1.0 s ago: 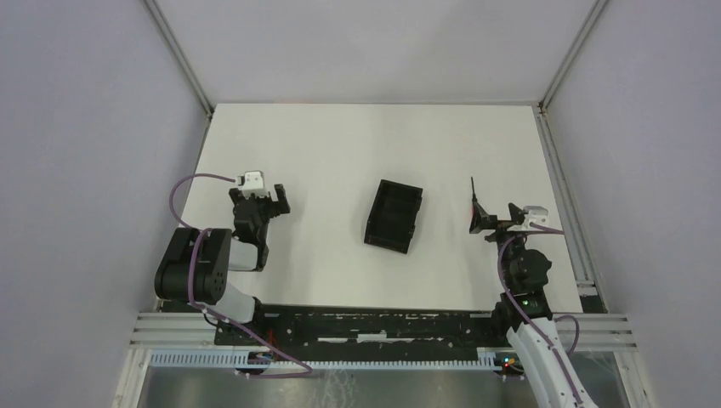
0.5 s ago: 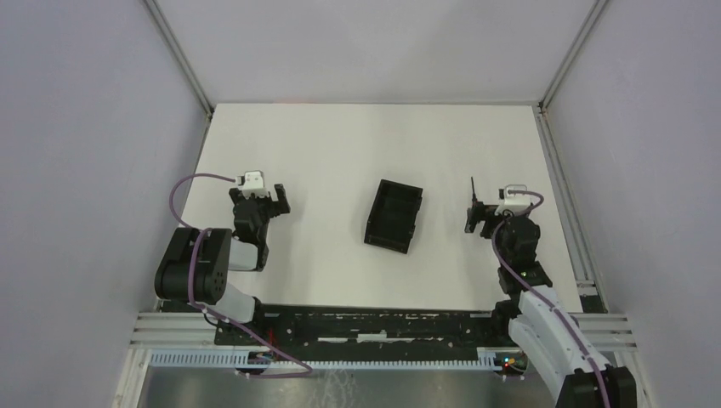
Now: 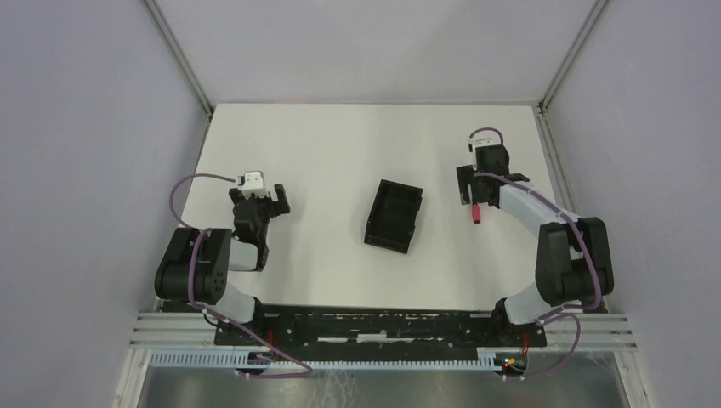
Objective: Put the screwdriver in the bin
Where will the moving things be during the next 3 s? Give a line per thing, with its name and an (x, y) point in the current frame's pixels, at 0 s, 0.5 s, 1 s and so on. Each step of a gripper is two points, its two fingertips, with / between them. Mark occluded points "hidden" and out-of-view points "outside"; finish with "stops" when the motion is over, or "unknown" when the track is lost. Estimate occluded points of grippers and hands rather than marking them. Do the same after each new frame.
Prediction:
red-handled screwdriver: (474, 200) (475, 198) (473, 165) (404, 193) (396, 213) (394, 220) (394, 220)
robot's right gripper: (470, 197)/(498, 193) (478, 204)/(479, 204) (481, 163)/(482, 163) (406, 203)/(407, 203) (397, 217)/(398, 216) (390, 208)/(401, 206) (424, 171)/(460, 163)

